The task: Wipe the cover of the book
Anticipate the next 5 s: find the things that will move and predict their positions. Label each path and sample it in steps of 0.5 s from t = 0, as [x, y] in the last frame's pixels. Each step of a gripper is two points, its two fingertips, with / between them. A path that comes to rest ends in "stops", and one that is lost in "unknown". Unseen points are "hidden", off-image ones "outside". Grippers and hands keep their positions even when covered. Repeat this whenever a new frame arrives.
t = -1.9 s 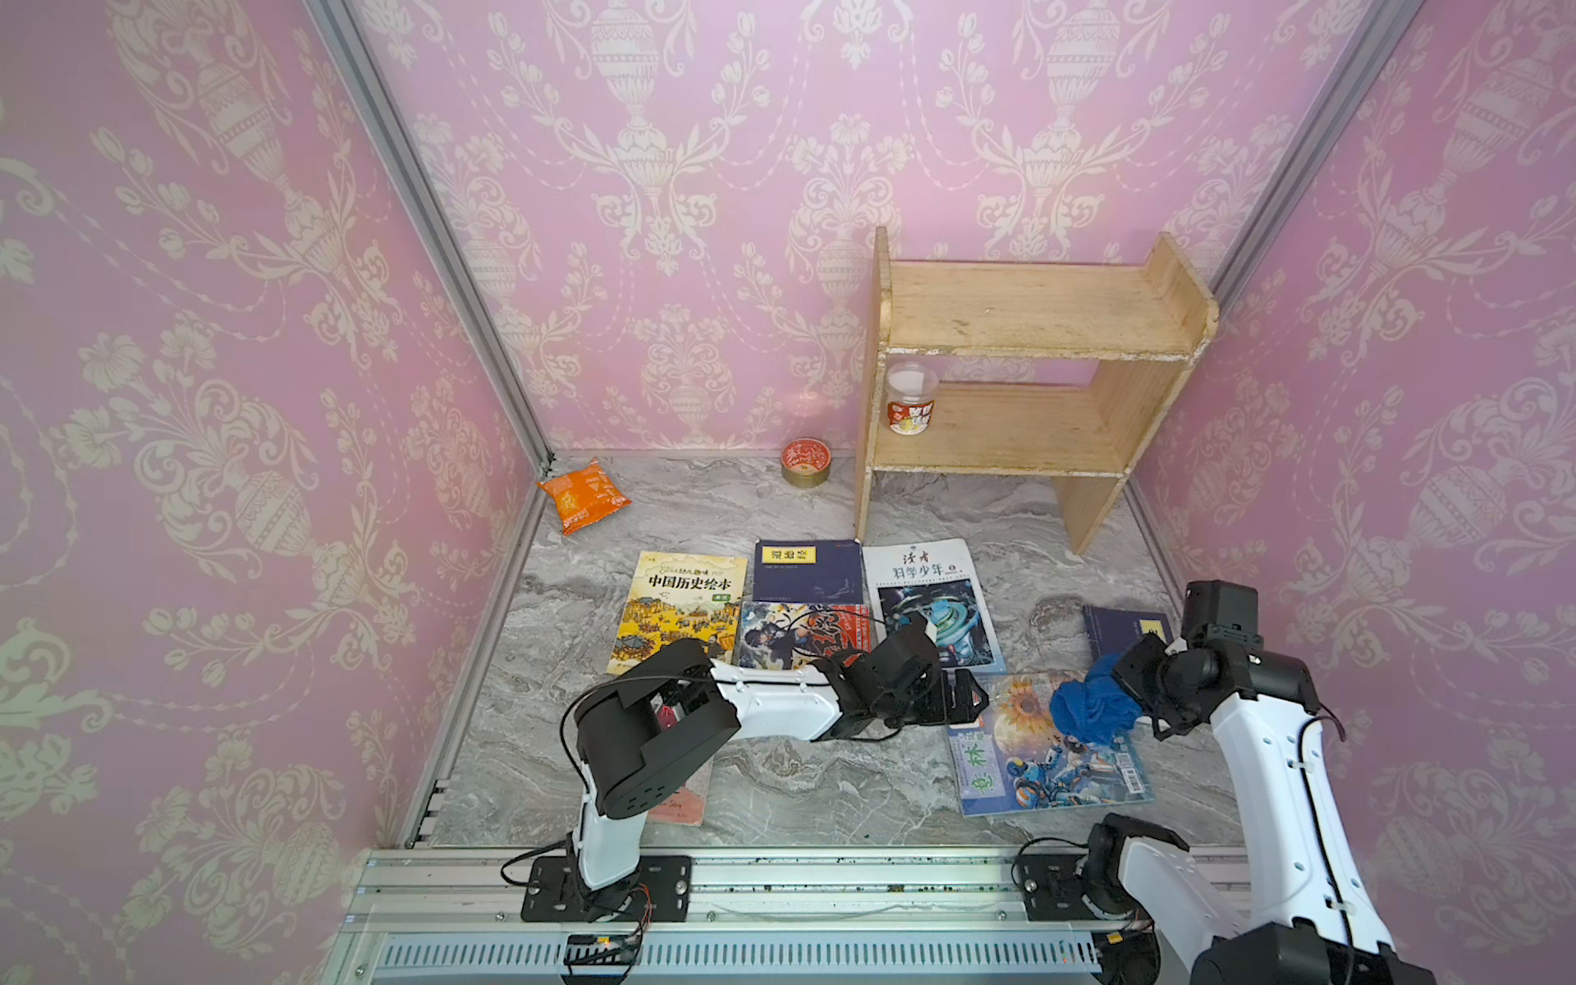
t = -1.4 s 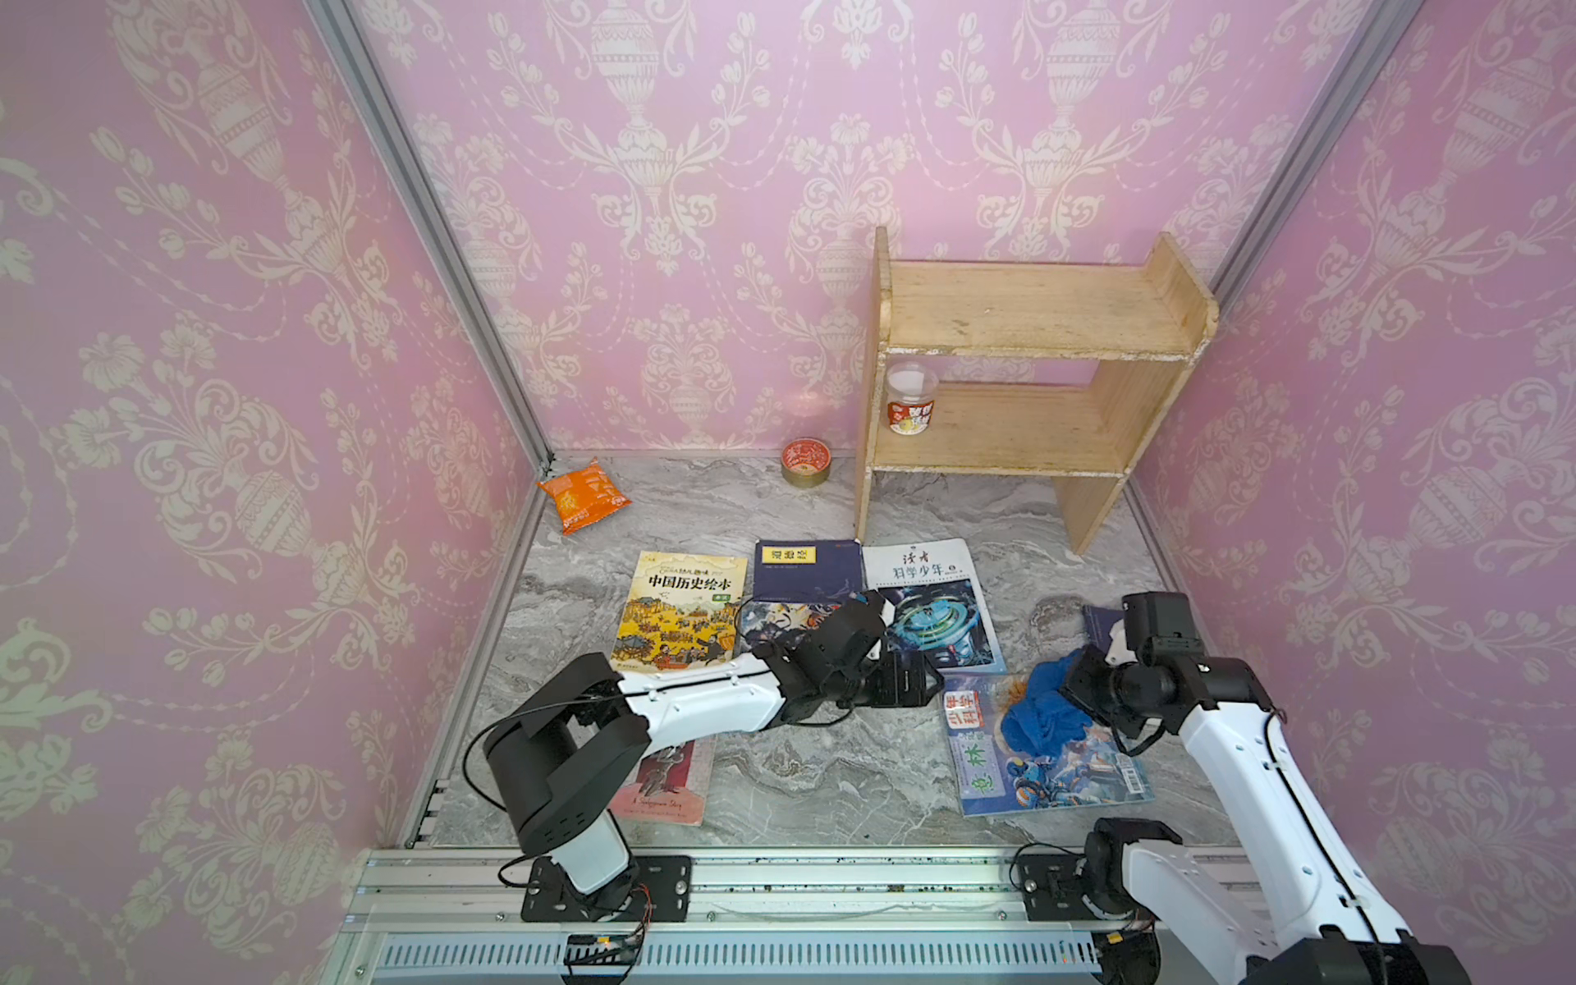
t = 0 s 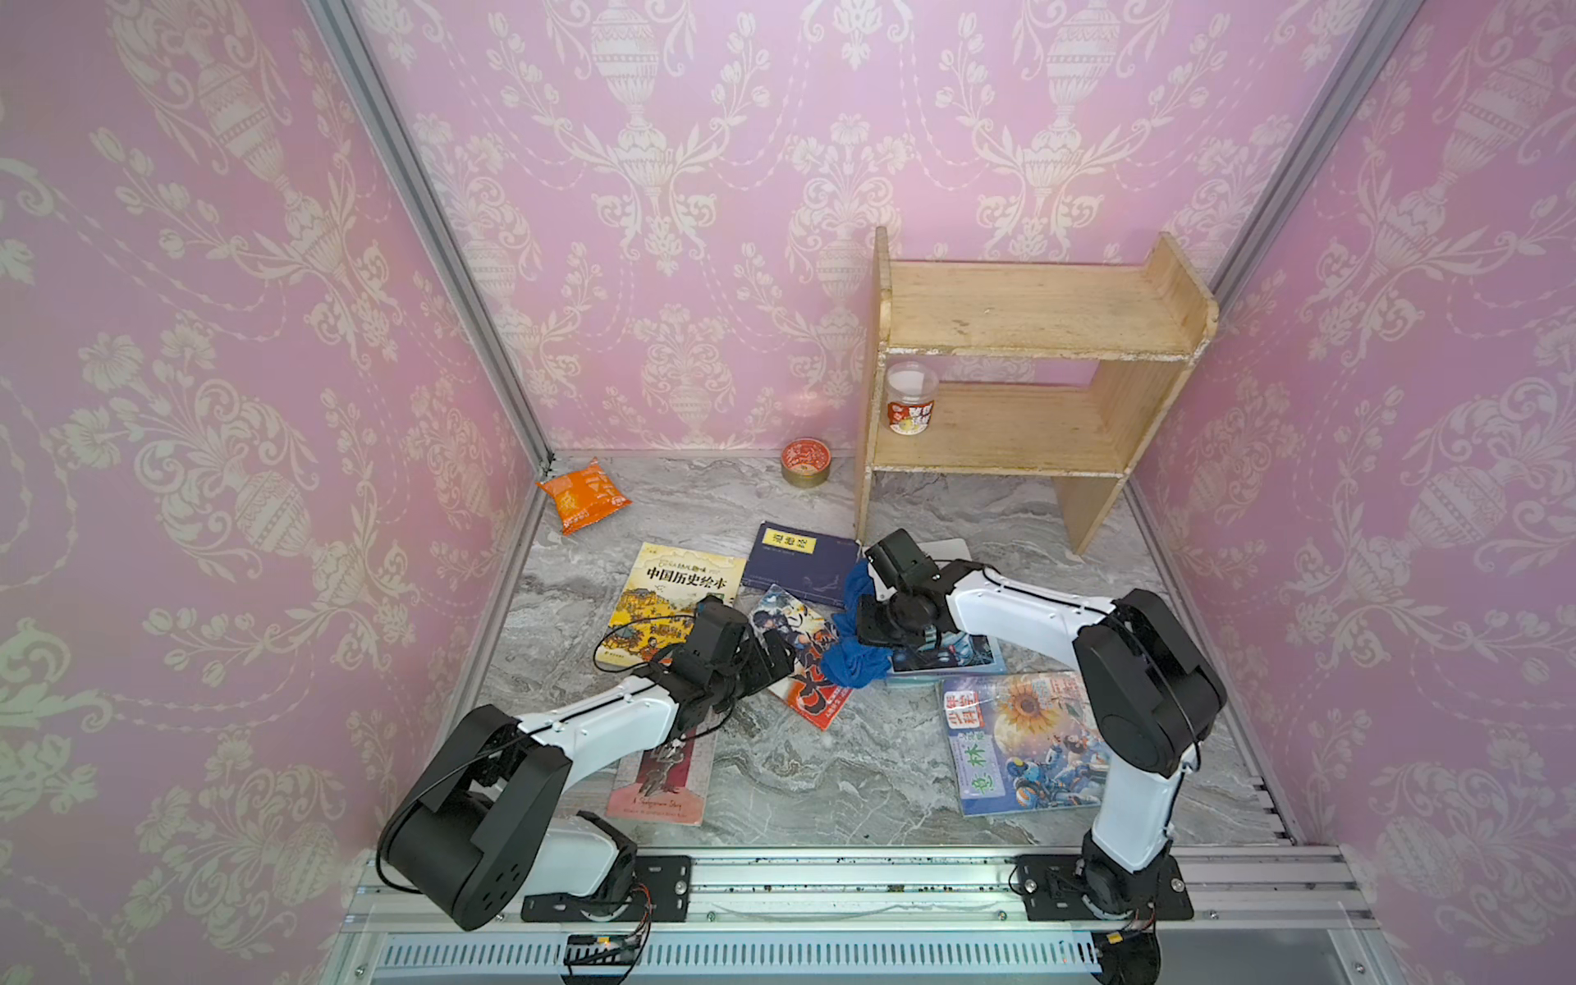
blue cloth: [859, 633] [860, 725] [836, 681] [803, 672] [788, 677] [808, 667] [791, 668] [816, 667] [807, 673] [790, 690] [815, 690]
red illustrated comic book: [798, 657] [804, 695] stops
robot's left gripper: [747, 680]/[794, 653] [754, 684]/[800, 657] [758, 688]/[806, 666] [708, 627]/[763, 609] [662, 626]/[724, 617] stops
robot's right gripper: [858, 635]/[864, 636] [845, 732]/[852, 731] [838, 648]/[845, 648] [816, 682]/[822, 682] [778, 662]/[784, 662] [809, 660]/[815, 661] [843, 663]/[849, 665] [788, 657]/[794, 658] [815, 668]/[821, 669] [846, 683]/[852, 685] [788, 688]/[793, 689]

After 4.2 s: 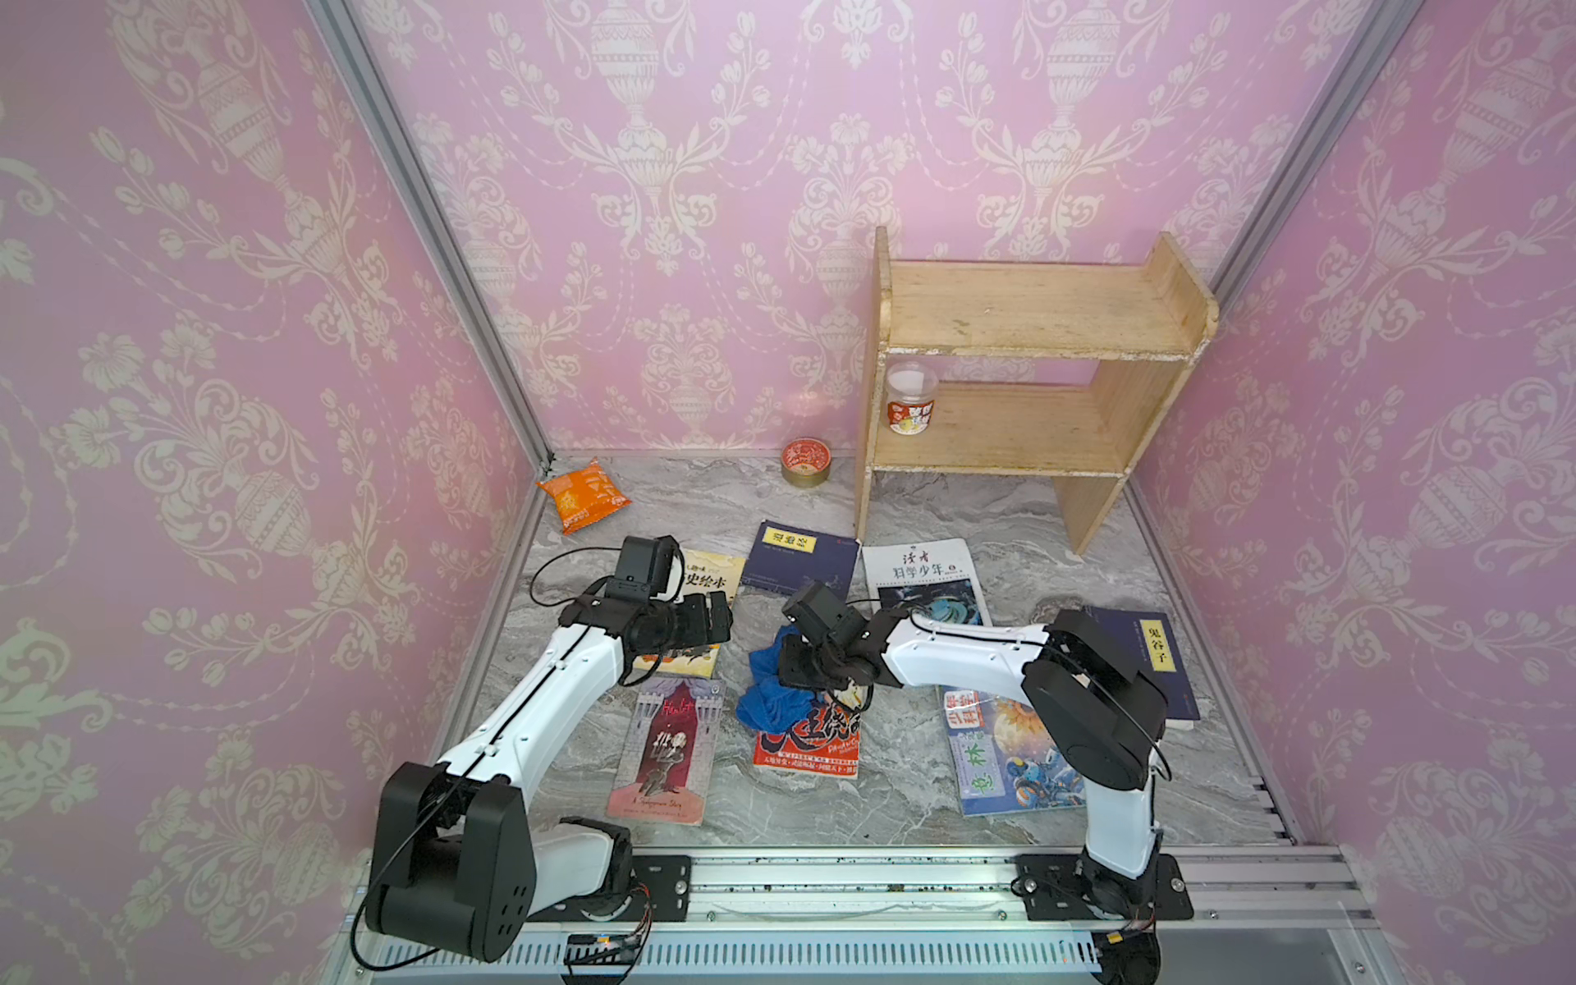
blue cloth: [778, 685] [798, 693] [828, 686] [801, 712] [785, 723] [824, 720] [810, 732] [778, 749] [803, 746] [823, 726] [840, 657]
robot's right gripper: [783, 672]/[789, 673] [826, 683]/[832, 684] [838, 695]/[844, 697] [776, 704]/[783, 704] [814, 715]/[821, 716] [836, 732]/[842, 732] [767, 743]/[773, 742] [803, 747]/[810, 747] [817, 757]/[824, 757] [826, 743]/[832, 744] [847, 662]/[852, 664]

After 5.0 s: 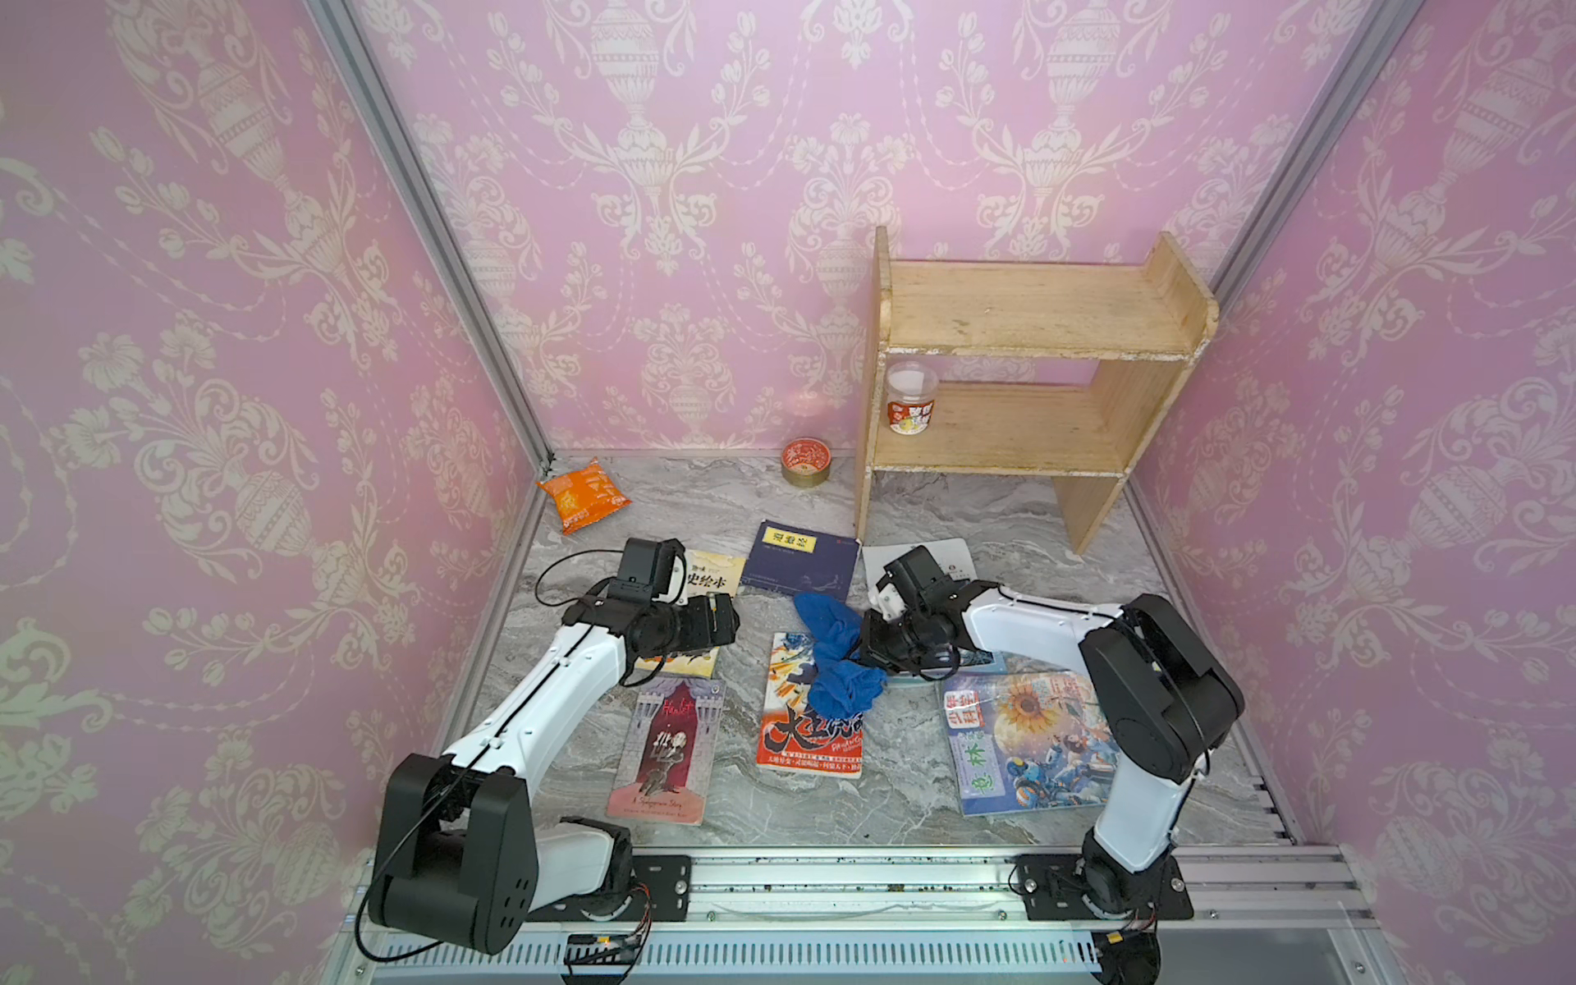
blue cloth: [840, 657] [857, 709] [869, 739] [853, 676] [852, 663] [847, 739] [839, 671] [796, 649] [751, 645] [818, 633] [855, 657]
robot's left gripper: [680, 633]/[738, 622] [680, 633]/[738, 622] [710, 651]/[765, 638] [743, 700]/[797, 687] [751, 706]/[804, 690] [755, 703]/[806, 685] [742, 699]/[795, 682] [727, 676]/[778, 656] [728, 688]/[777, 665] [733, 697]/[781, 670] [739, 709]/[787, 683]
robot's right gripper: [847, 662]/[852, 664] [857, 732]/[863, 732] [874, 752]/[881, 751] [863, 674]/[869, 675] [843, 646]/[849, 646] [851, 747]/[858, 746] [835, 647]/[841, 647] [806, 642]/[812, 642] [752, 642]/[758, 642] [834, 626]/[840, 628] [856, 643]/[862, 643]

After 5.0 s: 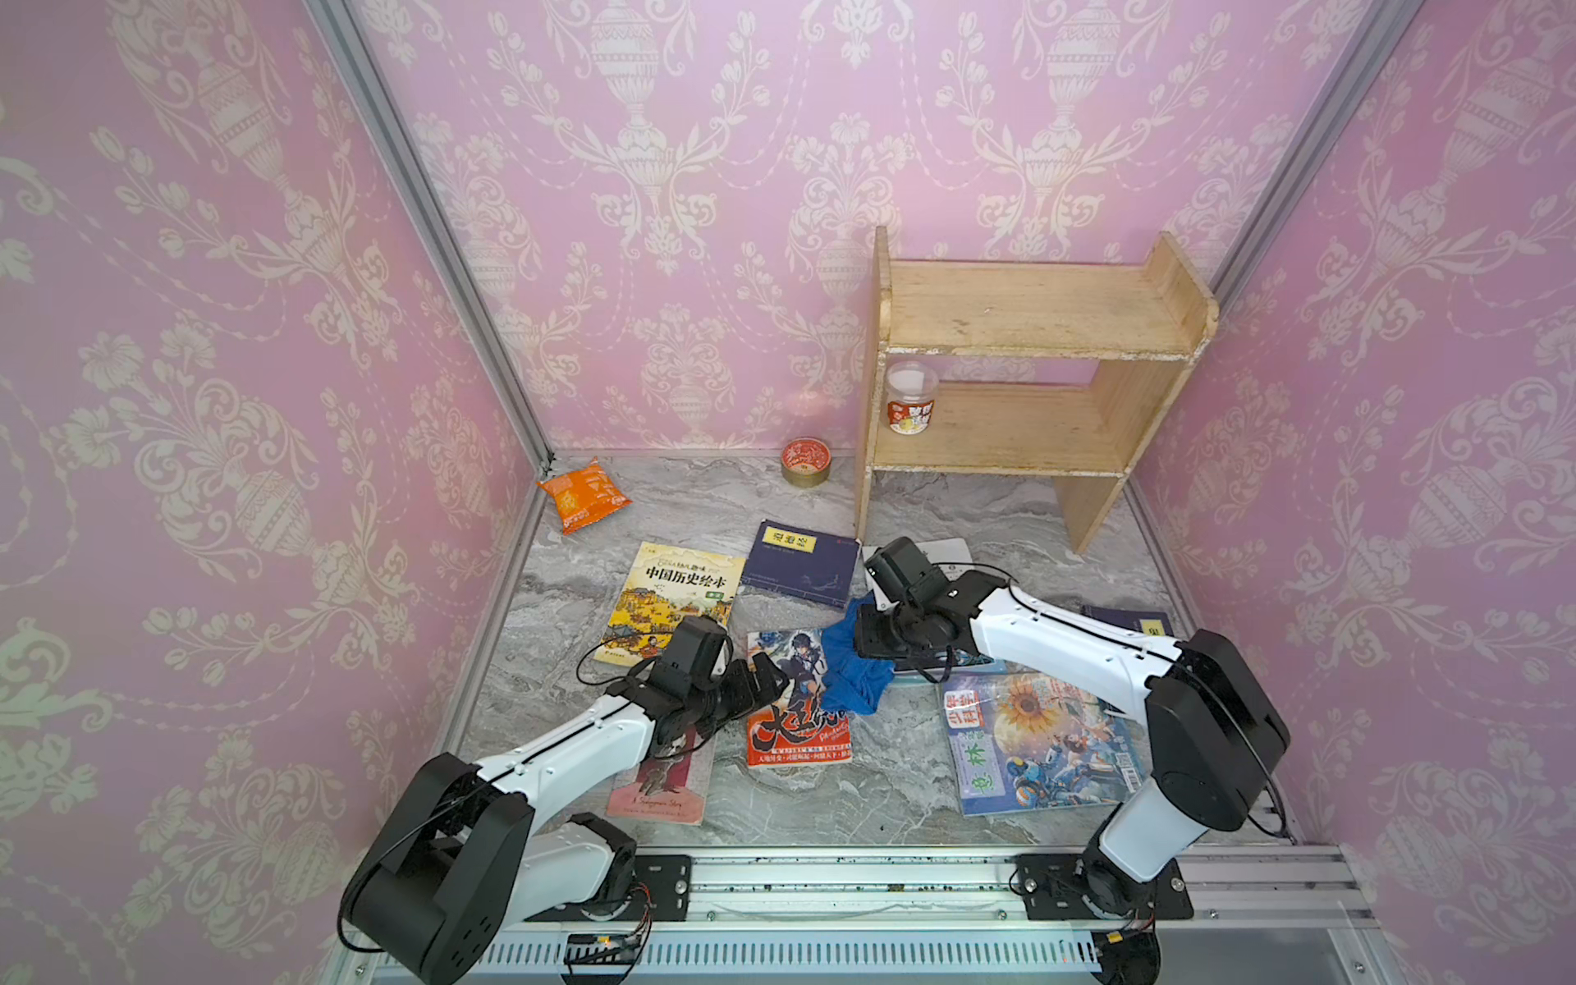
blue cloth: [855, 657] [852, 697] [845, 694] [847, 699] [904, 692] [1054, 571] [1052, 596] [1052, 621] [1059, 639] [1066, 658] [1074, 677]
red illustrated comic book: [800, 697] [798, 697] [793, 682] [791, 692] [798, 689] [943, 603] [1101, 630] [1147, 655] stops
robot's left gripper: [739, 709]/[787, 683] [755, 696]/[800, 672] [797, 690]/[832, 668] [776, 712]/[800, 702] [777, 707]/[784, 704] [920, 630]/[926, 627] [1081, 633]/[1088, 631] [1154, 653]/[1161, 650] [1114, 672]/[1150, 656] [1067, 691]/[1125, 677] [993, 719]/[1055, 722]
robot's right gripper: [856, 643]/[862, 643] [855, 702]/[862, 702] [842, 701]/[848, 702] [846, 706]/[852, 707] [912, 685]/[918, 687] [1066, 548]/[1073, 552] [1067, 569]/[1073, 574] [1061, 595]/[1068, 600] [1056, 602]/[1062, 607] [1068, 596]/[1074, 601] [1096, 670]/[1102, 676]

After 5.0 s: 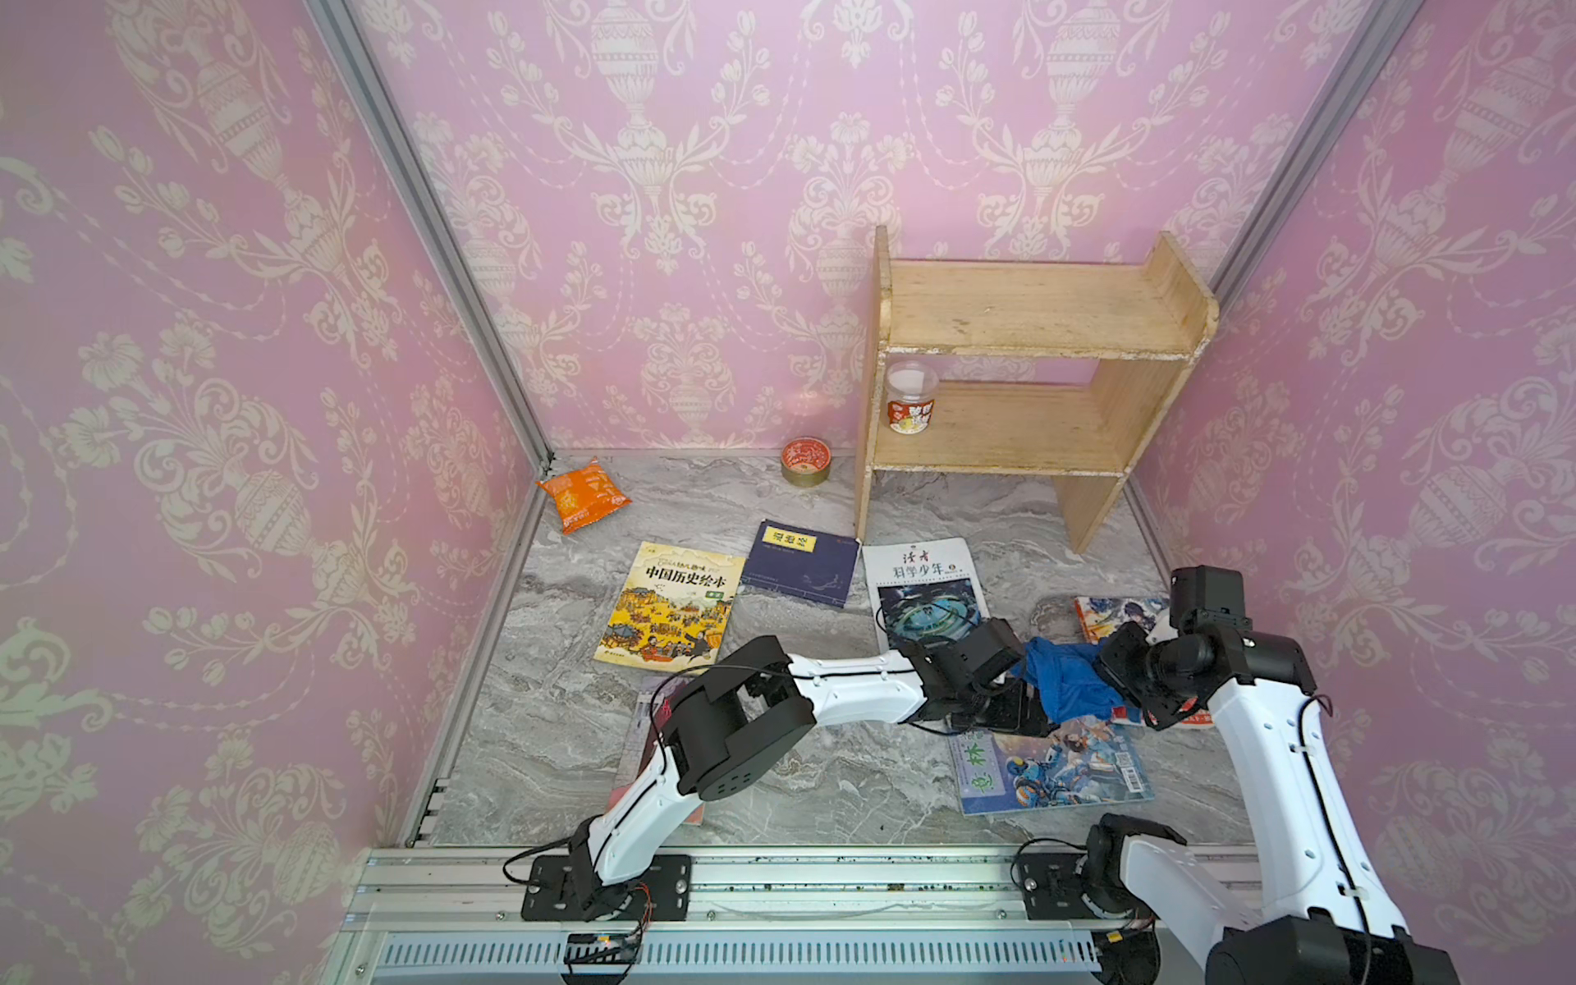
blue cloth: [1074, 677] [1086, 720] [1077, 721] [1022, 651] [992, 635] [983, 633] [948, 618] [886, 660] [860, 686] [862, 685] [801, 676]
white and teal science magazine: [931, 608] [931, 608] [931, 608] [931, 608] [930, 608] [917, 619] [861, 672] [839, 702] stops
robot's left gripper: [993, 719]/[1055, 722] [927, 715]/[984, 723] [877, 700]/[932, 700] [859, 652]/[907, 636] [891, 645]/[918, 629] [897, 639]/[900, 637] [824, 692]/[828, 691] [782, 749]/[810, 739] [759, 632]/[813, 620] [709, 589]/[768, 587] [697, 585]/[756, 580]
robot's right gripper: [1096, 670]/[1102, 676] [1119, 712]/[1125, 718] [1118, 721]/[1124, 728] [1039, 629]/[1044, 633] [995, 616]/[1000, 620] [997, 605]/[1002, 608] [967, 585]/[973, 588] [872, 653]/[878, 652] [837, 674]/[843, 673] [863, 665]/[869, 665] [799, 652]/[805, 652]

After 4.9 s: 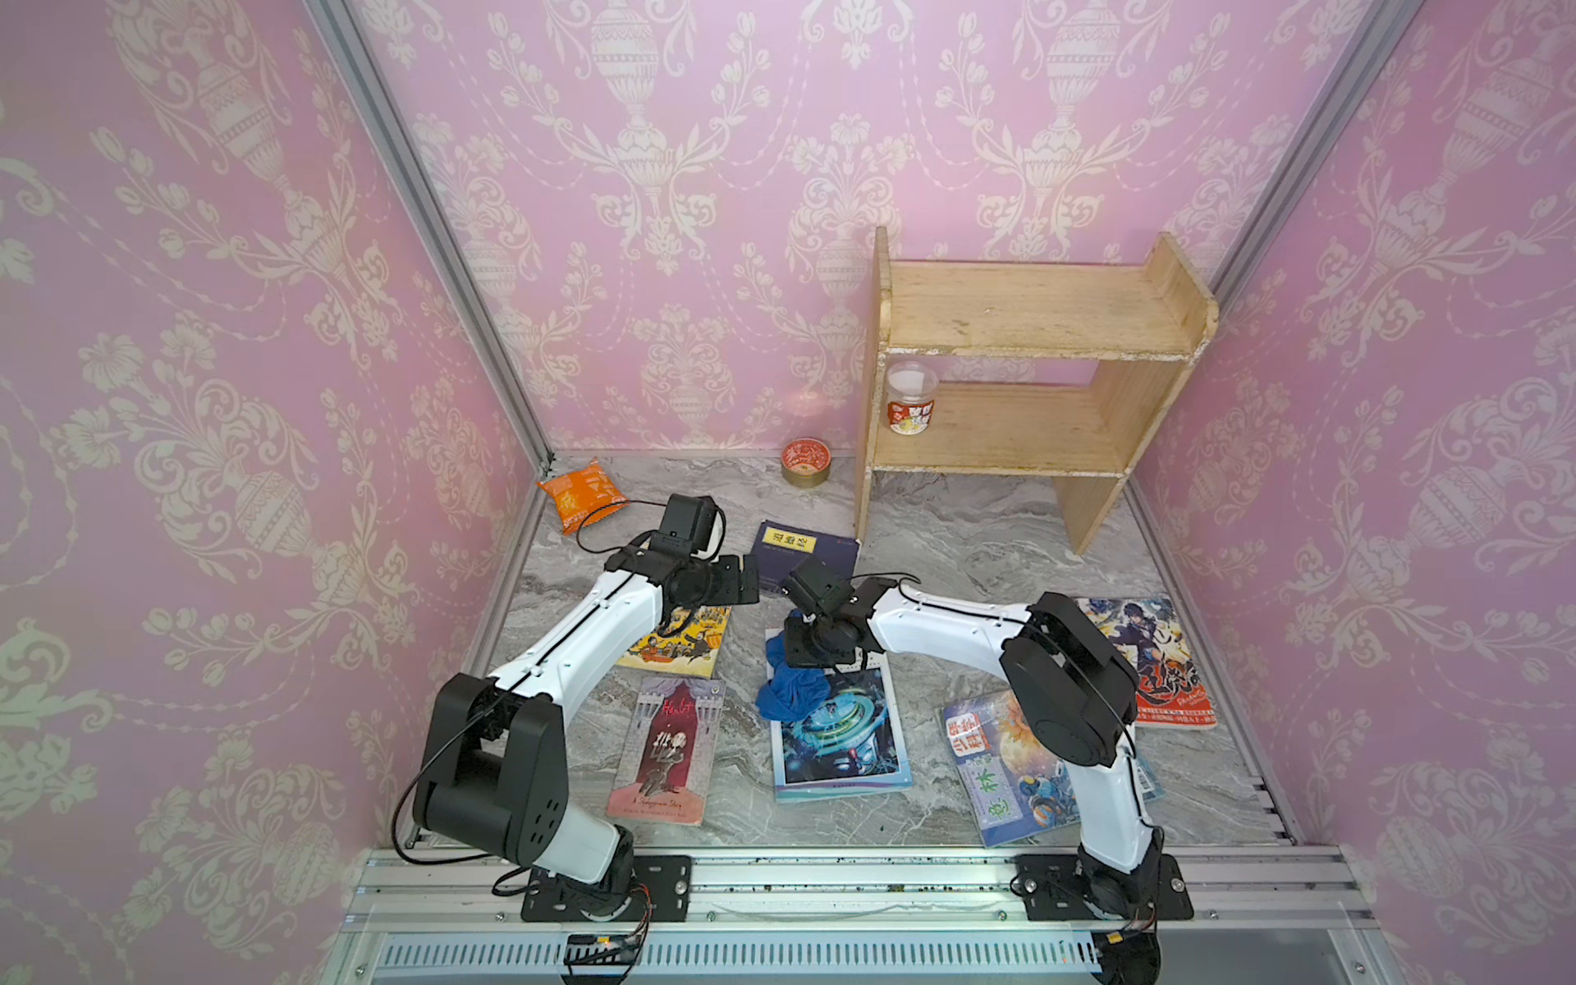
blue cloth: [793, 680] [835, 662] [818, 660] [781, 662] [852, 660] [823, 655] [807, 674] [822, 679] [823, 685] [800, 699] [853, 695]
robot's right gripper: [795, 653]/[801, 653] [837, 640]/[843, 641] [824, 642]/[830, 643] [782, 639]/[789, 639] [857, 640]/[863, 642] [832, 640]/[838, 641] [816, 648]/[822, 648] [881, 653]/[888, 655] [800, 671]/[806, 672] [848, 671]/[855, 672] [870, 683]/[876, 685]

